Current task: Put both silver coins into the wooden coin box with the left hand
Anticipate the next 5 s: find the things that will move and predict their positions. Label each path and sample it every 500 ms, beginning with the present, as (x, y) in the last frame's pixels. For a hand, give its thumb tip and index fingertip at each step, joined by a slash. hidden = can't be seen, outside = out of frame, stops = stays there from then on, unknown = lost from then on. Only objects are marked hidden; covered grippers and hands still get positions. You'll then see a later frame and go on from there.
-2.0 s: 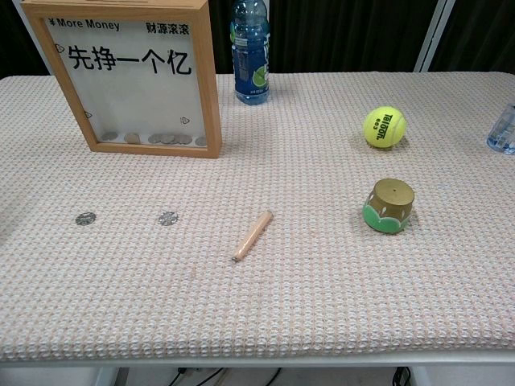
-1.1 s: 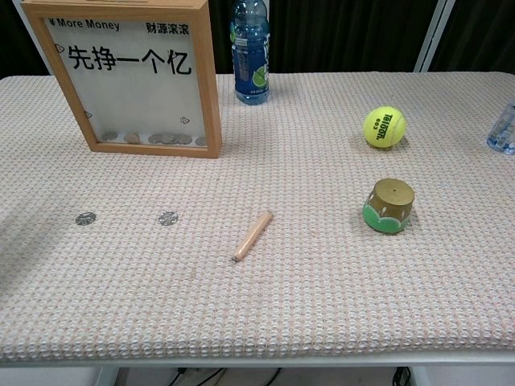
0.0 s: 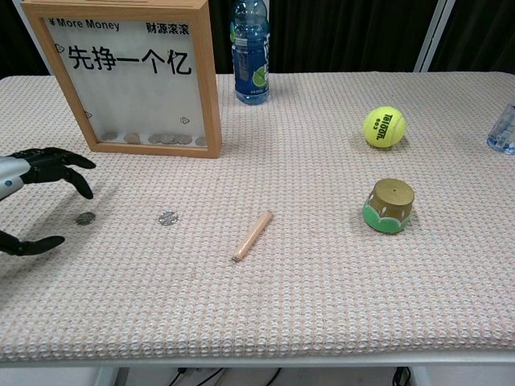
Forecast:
black and silver robot hand: (64, 239)/(91, 197) (69, 237)/(85, 210) (72, 238)/(87, 212) (74, 234)/(89, 212) (76, 232)/(89, 209) (76, 231)/(88, 214) (81, 227)/(93, 215) (86, 223)/(92, 215) (88, 220)/(91, 207) (87, 215)/(88, 207) (85, 210)/(84, 206)

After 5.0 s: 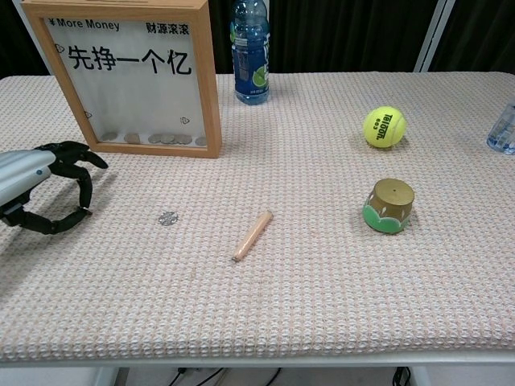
silver coin: (84, 211) (74, 195) hidden hidden hidden hidden hidden (126, 138) (123, 138) (122, 138) hidden
black and silver robot hand: (86, 211)/(85, 207) (77, 197)/(76, 192) outside outside outside outside outside (107, 2)/(112, 0) outside (94, 173)/(117, 142) (124, 200)/(145, 168)

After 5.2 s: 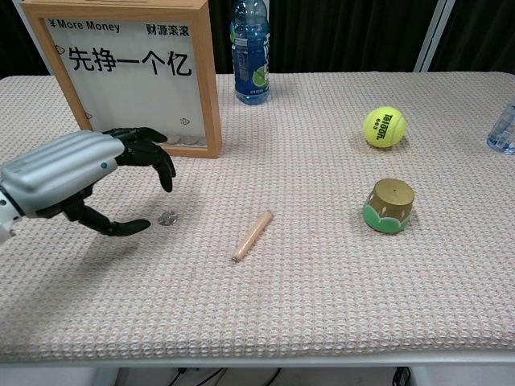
silver coin: (168, 219) (168, 219) (168, 219) (168, 218) (170, 216) (170, 215) (167, 216) (167, 216) (165, 210) (125, 171) (31, 84)
black and silver robot hand: (150, 223)/(169, 191) (155, 231)/(170, 205) (161, 232)/(174, 214) (160, 227)/(174, 218) (163, 223)/(176, 218) (167, 221)/(176, 213) (170, 220)/(173, 209) (171, 219)/(169, 211) (169, 212)/(166, 207) (127, 174)/(125, 168) (31, 87)/(27, 80)

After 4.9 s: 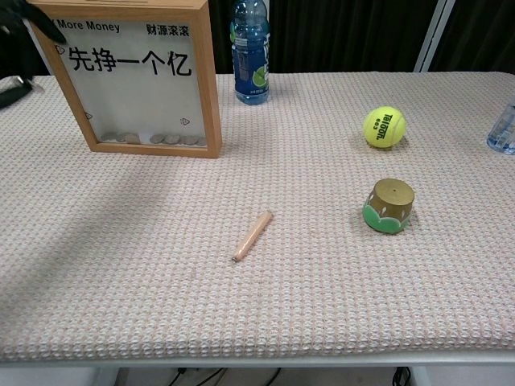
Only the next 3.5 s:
silver coin: (31, 84) hidden hidden hidden hidden hidden (145, 139) (145, 139)
robot's left hand: (46, 56) outside outside outside outside outside outside outside

